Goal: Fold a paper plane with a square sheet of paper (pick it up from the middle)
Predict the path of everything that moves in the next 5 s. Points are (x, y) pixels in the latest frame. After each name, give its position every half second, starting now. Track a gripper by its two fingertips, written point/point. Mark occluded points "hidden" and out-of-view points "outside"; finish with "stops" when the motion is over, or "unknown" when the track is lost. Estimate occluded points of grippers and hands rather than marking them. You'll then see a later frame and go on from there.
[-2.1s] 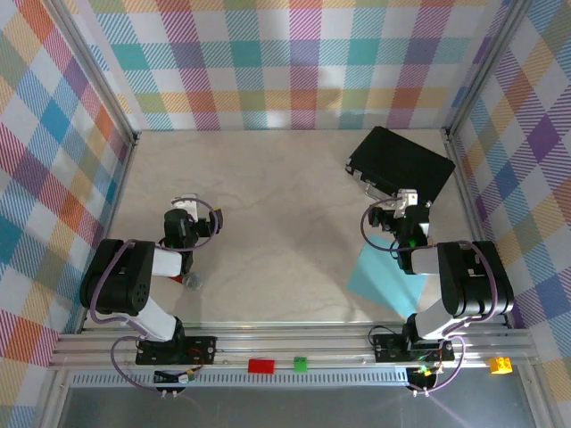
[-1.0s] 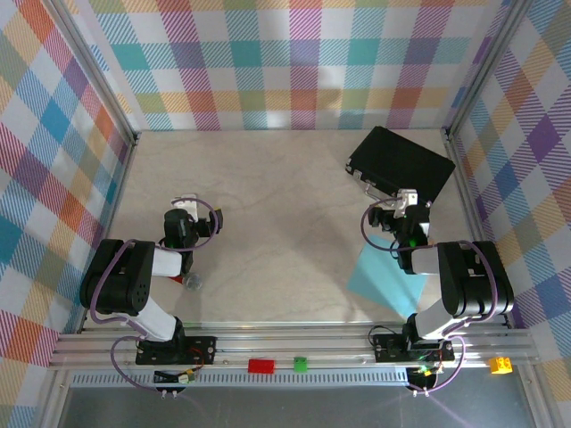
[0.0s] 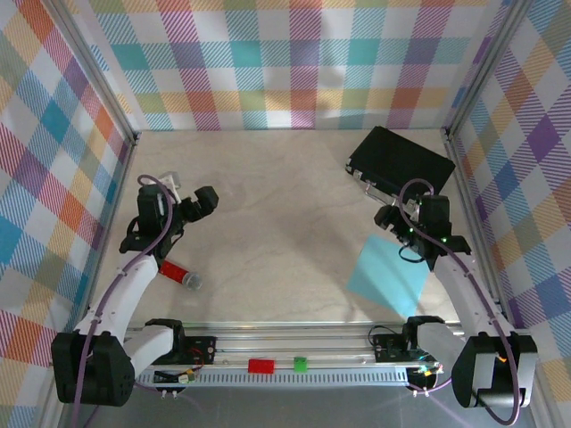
light blue sheet of paper: (388, 277) (388, 277) (356, 263) (315, 244) (312, 245) (300, 248) (294, 251) stops
robot's left gripper: (185, 203)/(211, 193) (200, 232)/(225, 223) (206, 241)/(229, 231) (209, 243)/(231, 232) (218, 244)/(239, 233) (225, 244)/(247, 234) (250, 243)/(275, 240) (282, 237)/(310, 238) (278, 247)/(307, 251) stops
robot's right gripper: (381, 216)/(404, 232) (369, 251)/(387, 269) (336, 249)/(354, 264) (286, 232)/(305, 245) (313, 220)/(330, 234) (288, 230)/(306, 242) (338, 210)/(356, 224) (353, 234)/(374, 252) (347, 228)/(370, 246) (343, 230)/(368, 245) (341, 233)/(366, 247)

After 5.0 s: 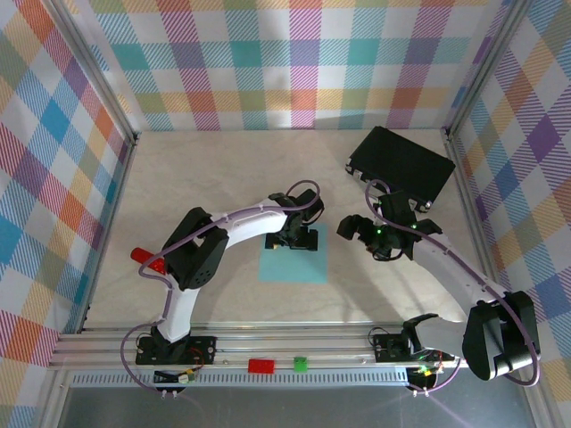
robot's left gripper: (278, 245)/(308, 248) (276, 248)/(306, 252) (277, 248)/(304, 252) (283, 249)/(297, 250) (295, 239)/(304, 236) (300, 244)/(308, 238) (291, 253)/(301, 248) (285, 251)/(301, 246) (273, 253)/(288, 251) stops
robot's right gripper: (341, 233)/(366, 247) (341, 236)/(366, 251) (343, 236)/(368, 251) (345, 234)/(370, 251) (345, 228)/(365, 242) (335, 231)/(351, 243) (330, 233)/(345, 246) (328, 235)/(344, 249) (320, 236)/(334, 249) (315, 240)/(328, 251) (314, 240)/(327, 251)

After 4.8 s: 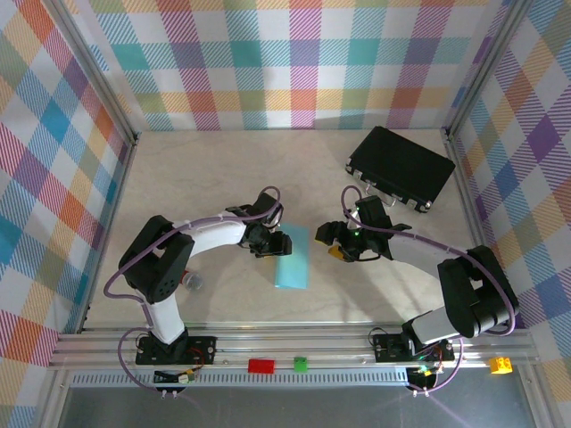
robot's right gripper: (314, 240)/(328, 251) (314, 238)/(327, 249) (313, 239)/(327, 250) (313, 241)/(326, 252) (312, 243)/(326, 254) (311, 245)/(321, 252) (311, 246)/(320, 253) (311, 246)/(315, 250) (311, 247)/(315, 250) (306, 253)/(306, 253) (298, 254)/(298, 254)

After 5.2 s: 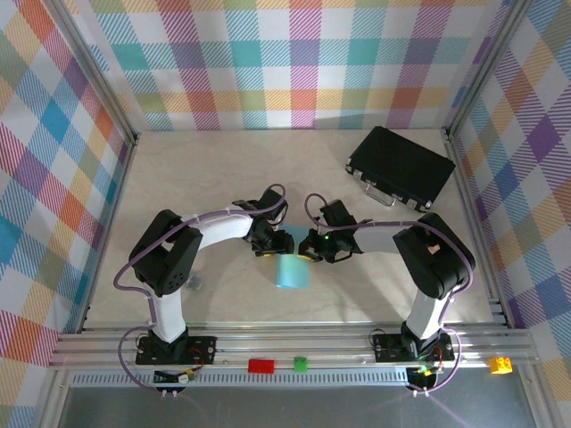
light blue sheet of paper: (293, 256) (297, 256) (302, 257) stops
robot's left gripper: (272, 256)/(287, 256) (273, 253)/(289, 253) (287, 239)/(296, 238) (303, 244)/(303, 244) (294, 254)/(294, 254) (292, 248)/(293, 248) (291, 245)/(291, 245) (296, 234)/(296, 234) (293, 236)/(293, 236) (284, 226)/(284, 226) (281, 219)/(281, 219)
robot's right gripper: (297, 255)/(298, 256) (301, 257)/(301, 257) (308, 256)/(309, 256) stops

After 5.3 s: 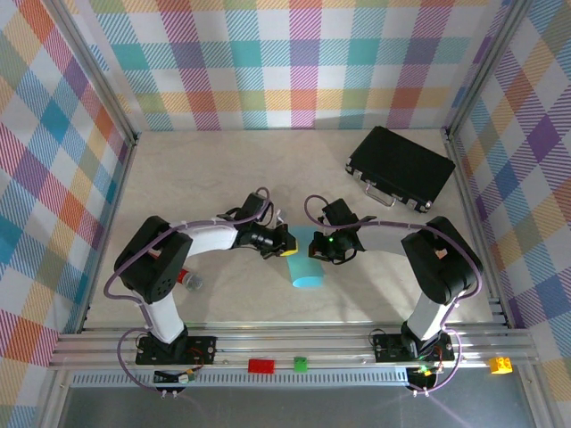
robot's left gripper: (296, 249)/(297, 249) (292, 261)/(292, 261) (297, 256)/(297, 256) (293, 271)/(293, 270) (296, 269)/(297, 269) (292, 282)/(293, 282) (296, 273)/(296, 273) (295, 282)/(295, 282) (282, 290)/(283, 290) (276, 264)/(276, 263) (284, 247)/(286, 246)
robot's right gripper: (311, 256)/(312, 256) (312, 256)/(312, 256) (312, 256)/(313, 256) (313, 256)/(313, 256) (313, 256)/(313, 256) (313, 256)/(313, 256) (314, 256)/(314, 256) (314, 256)/(315, 256) (314, 255)/(314, 255) (308, 249)/(308, 249) (319, 247)/(329, 249)

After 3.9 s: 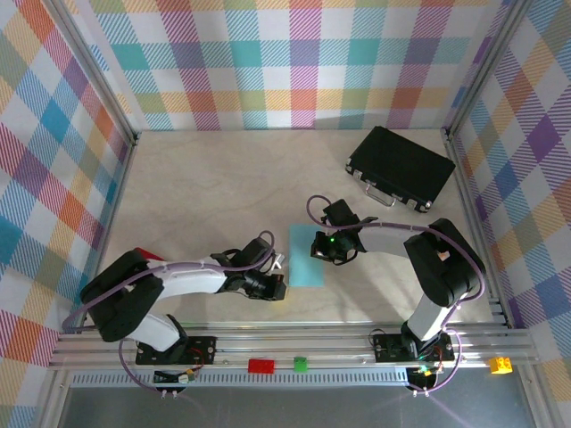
light blue sheet of paper: (306, 255) (304, 254) (302, 252) (301, 251) (300, 251) (300, 251) (300, 251) (299, 248) stops
robot's left gripper: (284, 295)/(284, 295) (276, 267)/(277, 267) (282, 249)/(283, 249) (292, 235)/(295, 234) (291, 237)/(293, 236) (292, 237)/(293, 236) (292, 237)/(294, 236) (290, 229)/(297, 226) (273, 229)/(284, 226) (242, 229)/(267, 224) (250, 239)/(269, 235)
robot's right gripper: (314, 255)/(315, 256) (308, 250)/(309, 250) (315, 243)/(323, 244) (324, 265)/(333, 269) (314, 268)/(324, 275) (307, 267)/(315, 274) (306, 251)/(312, 256) (308, 251)/(308, 252) (306, 254)/(309, 256) (306, 256)/(310, 259) (303, 243)/(307, 246)

